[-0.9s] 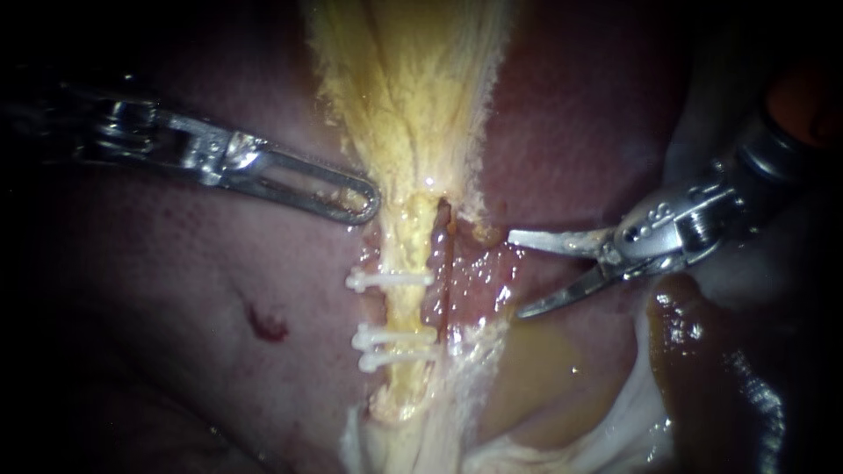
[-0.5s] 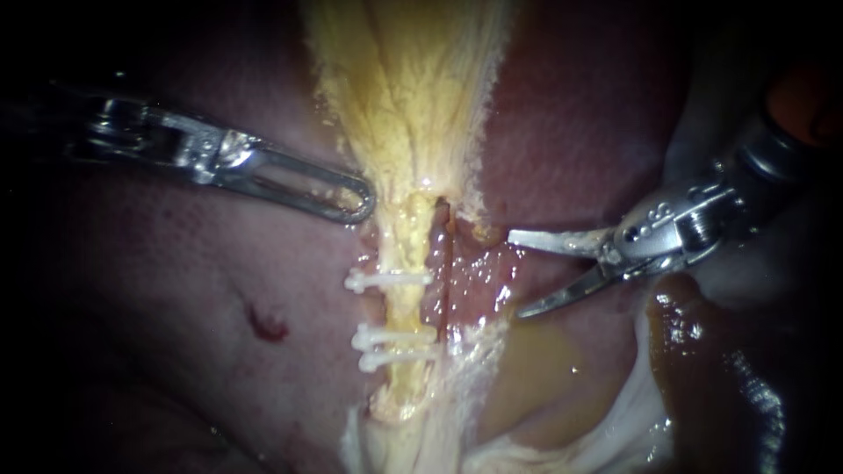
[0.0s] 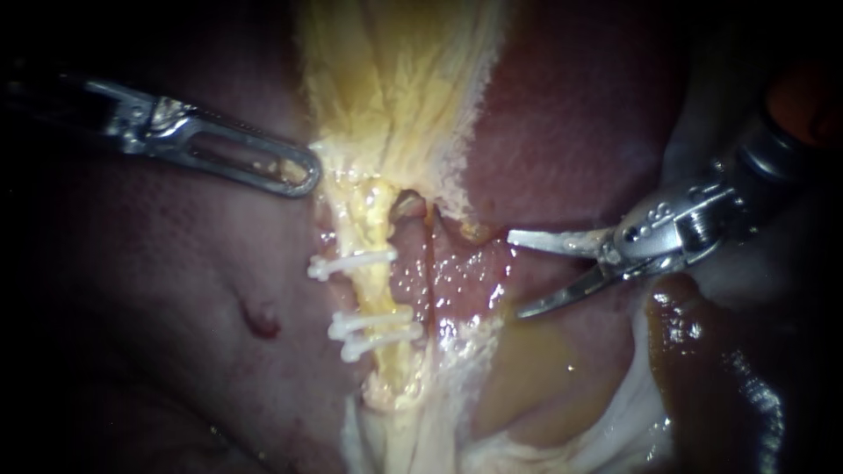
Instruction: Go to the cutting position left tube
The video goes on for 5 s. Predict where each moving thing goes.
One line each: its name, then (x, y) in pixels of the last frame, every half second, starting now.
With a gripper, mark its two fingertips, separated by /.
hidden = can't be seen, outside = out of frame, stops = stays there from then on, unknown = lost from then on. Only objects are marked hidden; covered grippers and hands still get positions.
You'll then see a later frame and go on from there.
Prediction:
yellow duct with white clips: (378, 292) (370, 291) (369, 294) (369, 295) (369, 295) (369, 295) (368, 296) (364, 296) (359, 296) (353, 296) (346, 296)
left gripper: (319, 171)/(315, 179) (307, 172)/(303, 180) (306, 177)/(302, 185) (306, 180)/(302, 188) (306, 182)/(302, 190) (306, 183)/(302, 191) (309, 183)/(305, 191) (315, 181)/(311, 189) (316, 178)/(312, 186) (315, 175)/(311, 183) (311, 172)/(307, 180)
right gripper: (508, 237)/(518, 315) (502, 238)/(511, 317) (433, 257)/(438, 334) (401, 265)/(406, 337) (394, 265)/(401, 330) (383, 268)/(388, 330) (365, 279)/(365, 345) (329, 290)/(332, 353) (301, 293)/(308, 354) (284, 294)/(293, 355) (267, 296)/(278, 359)

